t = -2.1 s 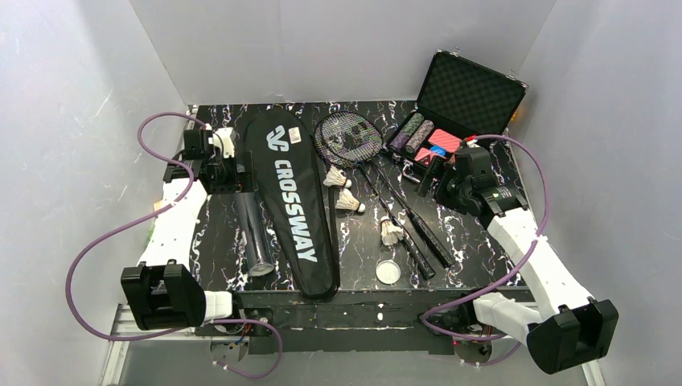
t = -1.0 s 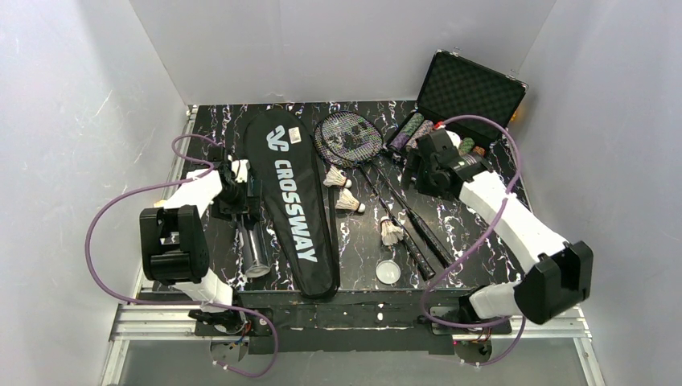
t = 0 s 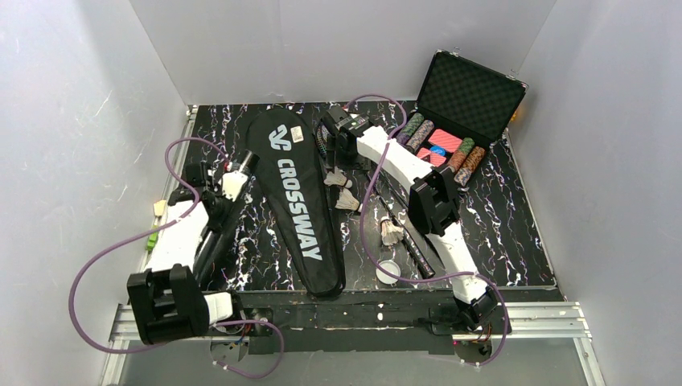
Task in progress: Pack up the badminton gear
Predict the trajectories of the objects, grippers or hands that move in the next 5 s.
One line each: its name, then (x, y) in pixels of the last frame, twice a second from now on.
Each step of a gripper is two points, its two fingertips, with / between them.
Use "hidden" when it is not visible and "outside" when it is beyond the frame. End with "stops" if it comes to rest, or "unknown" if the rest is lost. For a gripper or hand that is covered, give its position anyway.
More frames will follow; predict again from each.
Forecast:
black shuttlecock tube: (225, 213) (232, 219) (236, 216) (248, 210) (268, 213) (280, 226) (281, 226) (283, 220) stops
white feather shuttlecock: (337, 178) (338, 177) (342, 179) (352, 183) (367, 175) (368, 173) (358, 170) (346, 178) (328, 185) stops
white feather shuttlecock: (348, 202) (348, 202) (348, 202) (350, 211) (358, 229) (358, 228) (351, 222) stops
left gripper: (235, 218)/(216, 209) (242, 224)/(223, 213) (246, 220)/(229, 208) (256, 218)/(240, 203) (271, 226)/(257, 207) (278, 241)/(267, 219) (278, 241)/(267, 219) (280, 237)/(267, 216) stops
right gripper: (331, 168)/(346, 170) (331, 166)/(344, 169) (334, 170)/(342, 171) (351, 173)/(355, 174) (376, 163)/(379, 166) (381, 163)/(383, 166) (372, 160)/(374, 163) (359, 167)/(362, 171) (337, 181)/(339, 184) (333, 182)/(338, 188) (342, 196)/(350, 215)

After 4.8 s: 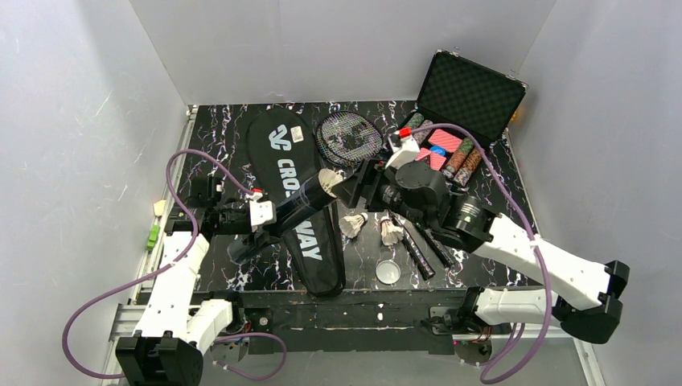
black shuttlecock tube: (283, 218) (276, 221) (268, 223) (266, 225) (266, 227) (269, 234) (272, 242) stops
white feather shuttlecock: (326, 186) (318, 186) (313, 186) (312, 188) (312, 190) (319, 206) (321, 224) (320, 241) hidden hidden hidden
white feather shuttlecock: (353, 225) (353, 225) hidden hidden hidden (372, 206) (362, 221) (346, 246) (339, 250) (332, 246) (330, 239)
left gripper: (280, 235)/(266, 214) (277, 235)/(262, 216) (271, 235)/(257, 216) (270, 236)/(256, 218) (270, 238)/(256, 219) (270, 247)/(259, 226) (270, 255)/(263, 233) stops
right gripper: (330, 188)/(343, 199) (355, 206)/(358, 234) (337, 221)/(348, 244) (325, 226)/(335, 240) (326, 227)/(332, 234) (365, 217)/(368, 221) (374, 225)/(376, 229) (360, 246)/(361, 250) (352, 247)/(354, 251) (335, 245)/(343, 247) (328, 237)/(339, 242)

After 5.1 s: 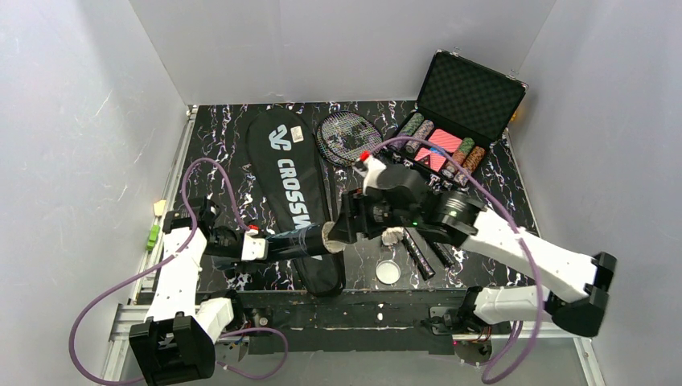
white feather shuttlecock: (329, 238) (328, 230) (324, 230) (328, 231) (327, 228) (326, 222) (326, 219) (327, 226) (326, 229) hidden hidden
white feather shuttlecock: (390, 231) (390, 231) (390, 231) (390, 231) (390, 231) (390, 231) (388, 230) (374, 202) (354, 219) (340, 229) (334, 232)
right gripper: (327, 236)/(339, 241) (338, 233)/(349, 240) (330, 226)/(337, 236) (344, 220)/(355, 228) (378, 233)/(388, 240) (387, 226)/(399, 239) (391, 227)/(396, 233) (377, 203)/(379, 206) (359, 221)/(361, 225) (341, 232)/(343, 237) (332, 233)/(341, 239)

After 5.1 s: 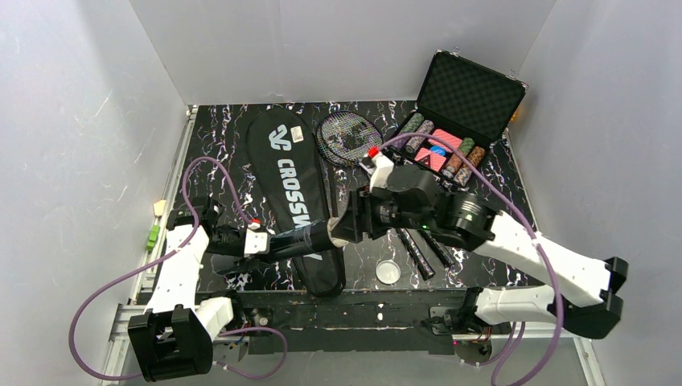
white feather shuttlecock: (334, 232) (333, 232) (332, 231) (328, 228) (329, 225) (329, 219) (329, 221) (330, 223) hidden hidden hidden
round translucent tube lid: (388, 272) (388, 272) (388, 272) (388, 272) (388, 272) (388, 272) hidden (387, 275) (376, 266) (361, 253) (347, 240)
right gripper: (330, 232)/(341, 239) (351, 224)/(362, 232) (335, 228)/(344, 235) (329, 225)/(336, 234) (344, 239)/(358, 244) (375, 270)/(396, 270) (370, 276)/(391, 277) (374, 275)/(383, 277) (365, 267)/(370, 270) (352, 256)/(355, 259) (338, 245)/(340, 249)

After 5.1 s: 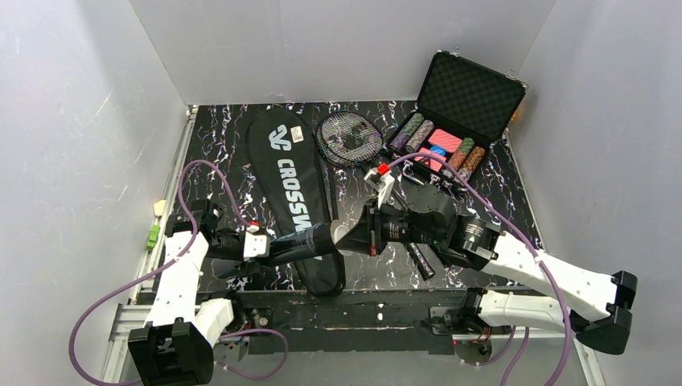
round translucent tube lid: (344, 238) (343, 238) (341, 239) (341, 239) (340, 239) (338, 237) (336, 238) (337, 242) (335, 242) (332, 243) (332, 228)
right gripper: (336, 243)/(338, 247) (335, 242)/(337, 246) (334, 240)/(336, 245) (337, 238)/(340, 242) (343, 233)/(345, 236) (337, 234)/(338, 238) (333, 236)/(335, 240) (332, 238)/(334, 242) (330, 239)/(332, 243) (324, 240)/(326, 244) (325, 229)/(331, 234)

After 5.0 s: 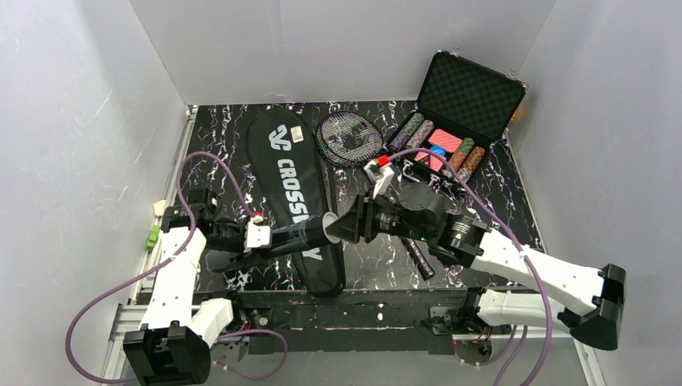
black shuttlecock tube: (273, 242) (277, 241) (280, 244) (279, 233) (261, 198) (226, 184) (218, 194) (218, 202) (214, 203) (210, 204) (206, 205)
round translucent tube lid: (332, 227) (337, 218) (332, 217) (341, 204) (308, 141) (244, 120) (223, 134) hidden hidden hidden (210, 156)
left gripper: (273, 255)/(266, 231) (273, 256)/(263, 235) (275, 262)/(261, 242) (272, 248)/(263, 227) (265, 211)/(247, 196) (235, 195)/(214, 190) (229, 198)/(206, 197) (269, 184)/(252, 182) (302, 180)/(289, 176) (316, 190)/(306, 188) (329, 199)/(321, 198)
right gripper: (325, 228)/(331, 234) (331, 216)/(336, 221) (326, 208)/(331, 213) (350, 208)/(354, 213) (388, 196)/(394, 203) (387, 213)/(396, 221) (373, 221)/(385, 227) (355, 220)/(369, 223) (353, 220)/(367, 221) (362, 221)/(376, 224) (370, 223)/(384, 227)

